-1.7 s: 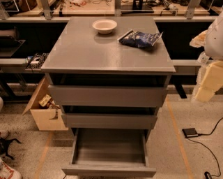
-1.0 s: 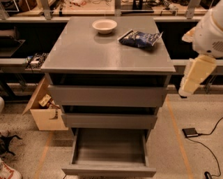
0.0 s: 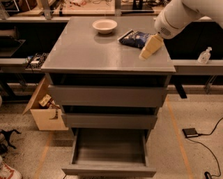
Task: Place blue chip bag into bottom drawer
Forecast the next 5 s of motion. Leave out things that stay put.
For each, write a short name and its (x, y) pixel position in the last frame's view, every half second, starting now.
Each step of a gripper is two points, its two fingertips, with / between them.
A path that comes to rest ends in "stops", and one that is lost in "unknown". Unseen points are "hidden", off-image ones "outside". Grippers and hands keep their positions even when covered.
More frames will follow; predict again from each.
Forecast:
blue chip bag: (140, 39) (140, 39) (140, 39) (140, 39) (140, 39) (140, 39) (141, 38) (143, 37) (147, 35) (151, 39) (155, 44)
robot gripper: (143, 58)/(155, 19) (140, 56)/(154, 19) (138, 54)/(152, 19) (136, 51)/(150, 20) (136, 48)/(148, 23) (138, 45)/(147, 26) (140, 43)/(146, 30) (144, 36)/(145, 32) (148, 32)/(149, 28) (152, 36)/(153, 32) (157, 40)/(158, 36)

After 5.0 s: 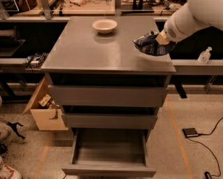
blue chip bag: (155, 44) (158, 68) (161, 93) (160, 97) (155, 109) (147, 122) (141, 131) (138, 135) (131, 142) (123, 147) (114, 151)
robot gripper: (157, 40)/(158, 36) (160, 64)/(161, 60) (163, 88)/(165, 85) (161, 92)/(164, 88) (156, 105)/(159, 101) (149, 119)/(152, 116) (143, 127)/(146, 124) (141, 132)/(143, 128) (134, 139)/(137, 136) (127, 145)/(129, 142) (118, 149)/(120, 146)

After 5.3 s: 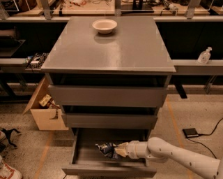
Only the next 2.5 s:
blue chip bag: (111, 151) (110, 150) (109, 150) (109, 152) (111, 156) (114, 159)
robot gripper: (115, 149)/(117, 146) (113, 148)/(115, 145) (112, 148)/(114, 145) (111, 149)/(114, 145) (113, 152)/(123, 140) (114, 155)/(133, 135)

